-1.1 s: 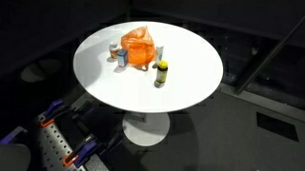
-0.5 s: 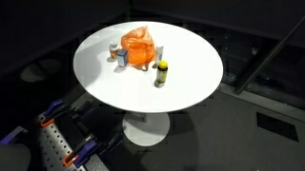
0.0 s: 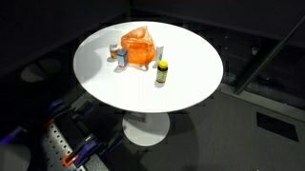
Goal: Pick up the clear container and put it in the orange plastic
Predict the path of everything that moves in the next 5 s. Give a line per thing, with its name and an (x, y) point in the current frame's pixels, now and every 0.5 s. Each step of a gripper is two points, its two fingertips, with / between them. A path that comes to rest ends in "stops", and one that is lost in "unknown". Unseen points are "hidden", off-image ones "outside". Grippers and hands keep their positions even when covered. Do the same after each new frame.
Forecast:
clear container with blue label: (122, 58) (122, 58) (122, 58) (122, 58) (122, 58) (122, 58) (122, 56) (126, 37) (138, 31) (142, 35) (141, 37)
gripper: outside (125, 15)/(106, 12) (131, 40)/(114, 36) (131, 52)/(115, 47) (129, 55)/(115, 51) (127, 57)/(116, 54) (126, 54)/(120, 52) (131, 35)/(125, 34) (143, 29)/(137, 28) (147, 33)/(141, 31) (146, 36)/(140, 34)

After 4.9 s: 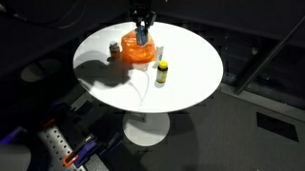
clear container with blue label: (142, 36) (141, 41) (144, 46) (144, 48) (145, 49) (145, 50) (143, 50) (140, 50) stops
gripper: (146, 35)/(140, 33) (145, 40)/(139, 38) (147, 44)/(142, 42) (149, 48)/(144, 45) (149, 49)/(143, 46) (151, 46)/(141, 40) (150, 32)/(138, 28) (146, 16)/(131, 14) (142, 7)/(126, 9) (143, 5)/(127, 6) (146, 4)/(129, 4)

